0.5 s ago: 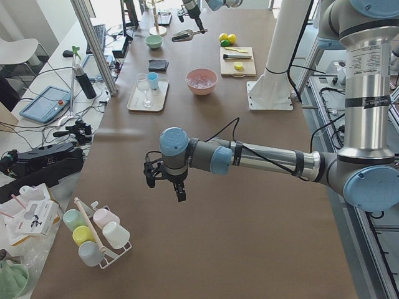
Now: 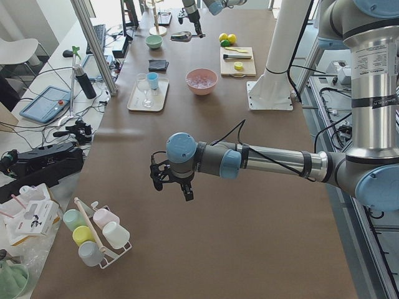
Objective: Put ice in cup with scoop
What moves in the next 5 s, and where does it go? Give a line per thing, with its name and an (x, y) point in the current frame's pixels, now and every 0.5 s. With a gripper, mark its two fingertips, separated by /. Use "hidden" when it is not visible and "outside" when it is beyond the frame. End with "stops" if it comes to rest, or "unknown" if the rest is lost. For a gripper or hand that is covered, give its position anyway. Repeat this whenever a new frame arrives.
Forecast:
metal scoop: (185, 37) (189, 43) (194, 49) (197, 53) (197, 55) stops
robot's left gripper: (187, 196)/(181, 175) (188, 195)/(182, 174) (190, 199)/(183, 177) (193, 199)/(185, 178) (192, 198)/(184, 177) (192, 198)/(184, 177) (192, 199)/(184, 177) (191, 200)/(184, 178) (192, 201)/(184, 179) (192, 202)/(185, 180) (191, 205)/(184, 183)
robot's right gripper: (203, 37)/(203, 35) (207, 44)/(207, 43) (212, 50)/(212, 48) (213, 55)/(213, 53) (213, 57)/(213, 55) (214, 57)/(214, 56) (213, 58)/(213, 56) (212, 58)/(213, 52) (212, 57)/(213, 51) (211, 54)/(211, 48) (206, 48)/(206, 43)

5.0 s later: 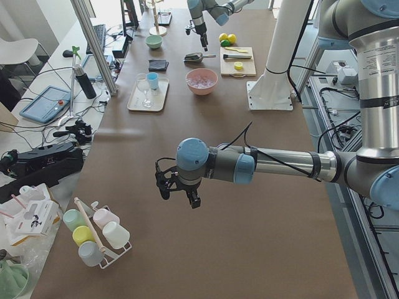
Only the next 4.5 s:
robot's left gripper: (191, 205)/(184, 183) (190, 205)/(183, 183) (189, 206)/(187, 184) (190, 212)/(194, 190) (191, 213)/(195, 190) (193, 214)/(197, 191) (195, 219)/(198, 195) (197, 224)/(198, 200) (201, 226)/(202, 202) (201, 228)/(202, 204)
robot's right gripper: (205, 48)/(205, 42) (203, 45)/(202, 39) (201, 41)/(200, 35) (200, 39)/(199, 33) (198, 36)/(198, 30) (195, 30)/(195, 24) (195, 17)/(196, 11) (201, 8)/(202, 3) stops

